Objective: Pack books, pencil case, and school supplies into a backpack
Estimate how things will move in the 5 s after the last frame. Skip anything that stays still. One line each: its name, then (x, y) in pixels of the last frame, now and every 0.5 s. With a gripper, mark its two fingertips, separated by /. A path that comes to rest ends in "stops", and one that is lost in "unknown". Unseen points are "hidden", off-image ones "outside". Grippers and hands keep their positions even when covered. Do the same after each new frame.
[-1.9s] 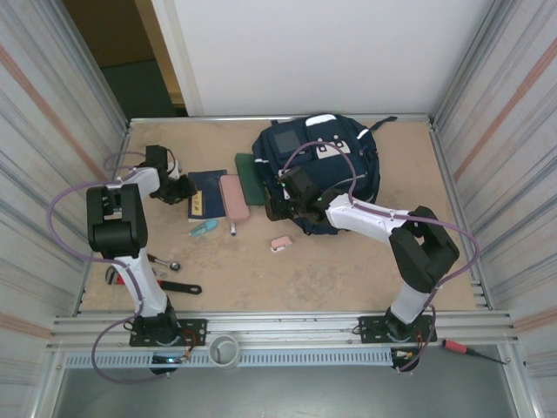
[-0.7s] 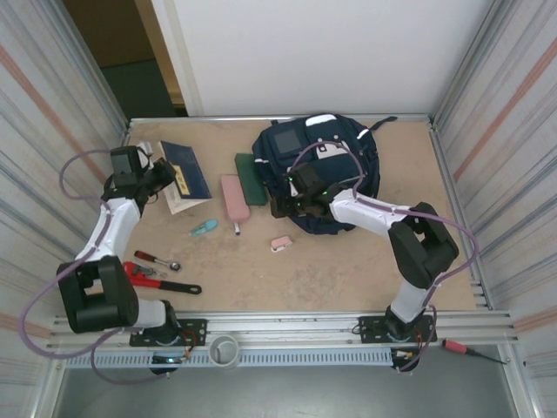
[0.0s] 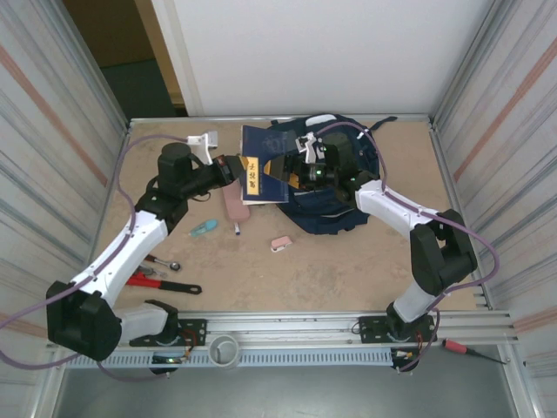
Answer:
dark blue book with yellow label: (266, 165) (294, 162) (386, 150) (408, 165) (391, 186) (360, 206) (337, 192) (326, 176) (323, 174) stops
left gripper: (248, 161)/(246, 165) (266, 164)/(264, 169) (313, 184)/(309, 193) (340, 203)/(335, 209) (335, 190)/(330, 195) (322, 154)/(319, 160) (324, 152)/(321, 158) (326, 150)/(322, 157) stops
right gripper: (264, 166)/(265, 172) (304, 171)/(306, 176) (386, 163)/(388, 168) (405, 178)/(406, 183) (393, 196)/(395, 201) (368, 214)/(369, 218) (346, 196)/(348, 200) (336, 177)/(338, 181) (336, 173)/(336, 178) (333, 183)/(331, 189) (346, 181)/(344, 188)

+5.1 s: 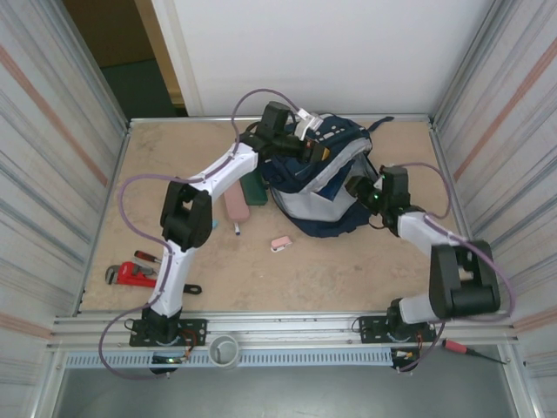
navy backpack: (318, 173) (322, 169) (322, 169) (322, 169) (322, 169) (322, 168) (322, 165) (323, 163) stops
dark green case: (251, 179) (251, 179) (249, 180) (245, 183) (231, 189) stops
pink pencil case: (235, 199) (235, 199) (234, 199) (229, 202) (217, 210) stops
white and blue marker: (237, 228) (237, 228) (235, 229) (232, 231) (221, 239) stops
left gripper: (329, 152)/(326, 158) (344, 161)/(341, 170) (308, 166)/(305, 175) (274, 170)/(273, 178) (261, 169)/(261, 174) (271, 151)/(271, 158) (279, 172)/(279, 179) (288, 193)/(287, 199) (292, 201)/(289, 207) stops
right gripper: (349, 181)/(346, 187) (373, 185)/(369, 192) (343, 190)/(340, 198) (325, 195)/(323, 203) (336, 195)/(333, 203) (352, 195)/(349, 203) (359, 172)/(356, 180) (367, 148)/(364, 156) (355, 169)/(353, 176) (339, 200)/(338, 207) (325, 213)/(324, 220)

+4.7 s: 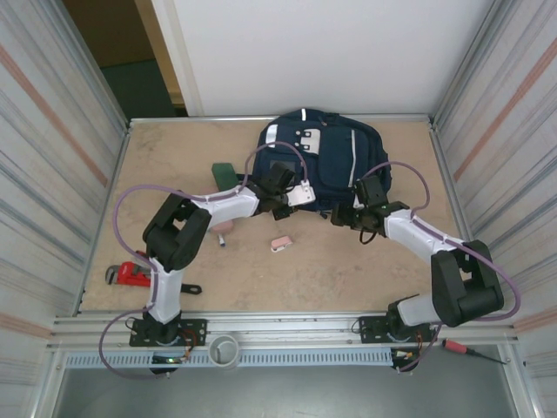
navy backpack: (323, 160) (323, 159) (323, 159) (323, 159) (322, 160) (322, 162) (315, 165) (312, 166) (304, 165) (298, 171) (292, 171)
left gripper: (296, 208)/(290, 215) (294, 202)/(289, 207) (292, 198)/(288, 202) (291, 197)/(287, 202) (288, 196)/(284, 201) (285, 194)/(280, 199) (305, 213)/(301, 219) (305, 210)/(300, 216) (289, 201)/(285, 206) (306, 216)/(303, 220) (291, 209)/(287, 213)
right gripper: (332, 212)/(332, 219) (320, 214)/(319, 220) (310, 211)/(309, 217) (313, 208)/(313, 213) (331, 210)/(331, 215) (345, 212)/(344, 218) (328, 213)/(328, 219) (330, 214)/(330, 219) (332, 213)/(332, 219) (314, 214)/(314, 219) (327, 211)/(327, 216)

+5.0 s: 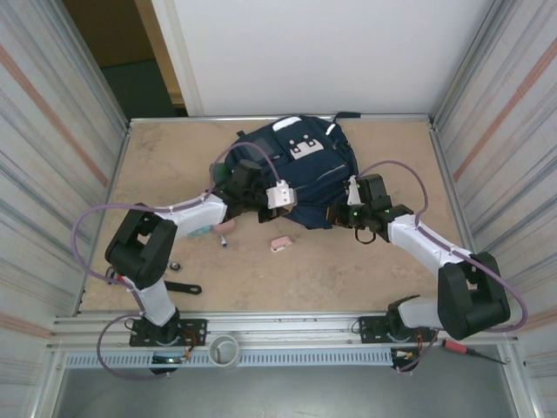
left gripper: (291, 209)/(287, 213) (297, 212)/(294, 216) (302, 214)/(298, 218) (303, 214)/(299, 218) (302, 210)/(299, 215) (299, 212)/(296, 217) (294, 211)/(290, 215) (285, 203)/(281, 208) (301, 212)/(297, 216) (301, 209)/(297, 213) (298, 208)/(294, 212)
right gripper: (327, 211)/(327, 216) (316, 210)/(316, 215) (310, 209)/(310, 214) (309, 209)/(309, 214) (310, 208)/(310, 214) (310, 205)/(310, 210) (316, 202)/(316, 207) (330, 199)/(329, 204) (327, 200)/(327, 205) (334, 199)/(334, 204) (355, 178)/(352, 186)

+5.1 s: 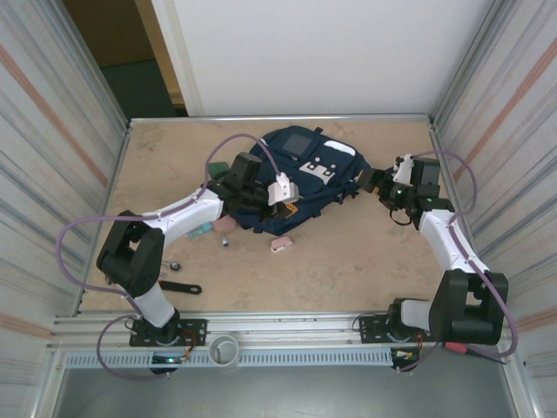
navy backpack: (299, 179) (301, 179) (317, 175) (316, 176) (314, 176) (314, 176) (314, 177) (311, 178) stops
dark green case: (229, 187) (229, 186) (227, 173) (221, 160) (217, 162) (203, 174) (188, 185) stops
white and blue marker: (224, 239) (224, 239) (224, 239) (224, 239) (225, 240) (229, 240) (234, 240) stops
left gripper: (298, 208)/(294, 212) (301, 209)/(298, 213) (298, 206)/(294, 211) (278, 196)/(274, 204) (250, 156)/(249, 164) (261, 167)/(259, 176) (271, 178)/(270, 188) (311, 203)/(306, 211) (323, 207)/(317, 217) (327, 214)/(320, 221) (328, 216)/(321, 224)
right gripper: (359, 173)/(356, 182) (357, 178)/(354, 183) (362, 197)/(360, 203) (339, 210)/(335, 217) (323, 199)/(321, 207) (330, 201)/(328, 209) (337, 203)/(335, 211) (331, 213)/(328, 220) (343, 210)/(340, 216) (345, 213)/(342, 219) (344, 214)/(342, 220)

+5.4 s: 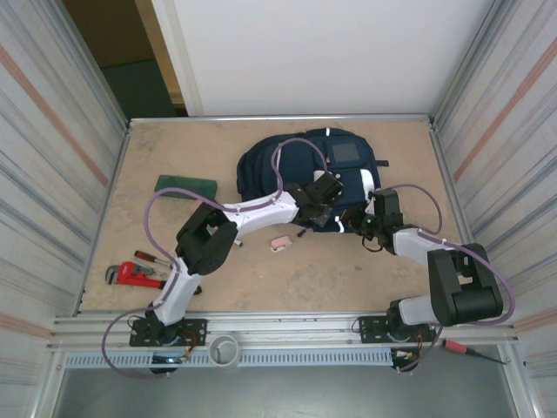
navy backpack: (310, 179) (310, 179) (310, 179) (309, 179) (309, 178) (308, 177) (304, 175) stops
left gripper: (329, 218)/(322, 226) (329, 217)/(322, 225) (329, 217)/(321, 225) (315, 217)/(309, 223) (311, 215)/(305, 221) (312, 212)/(307, 217) (310, 212)/(305, 218) (295, 206)/(292, 211) (298, 206)/(294, 211) stops
right gripper: (344, 214)/(341, 220) (344, 214)/(341, 220) (344, 214)/(341, 220) (343, 214)/(340, 220) (340, 209)/(337, 215) (337, 201)/(334, 207) (352, 199)/(350, 204) (371, 196)/(368, 202) (346, 194)/(343, 200) (321, 192)/(319, 199) (330, 195)/(328, 201)

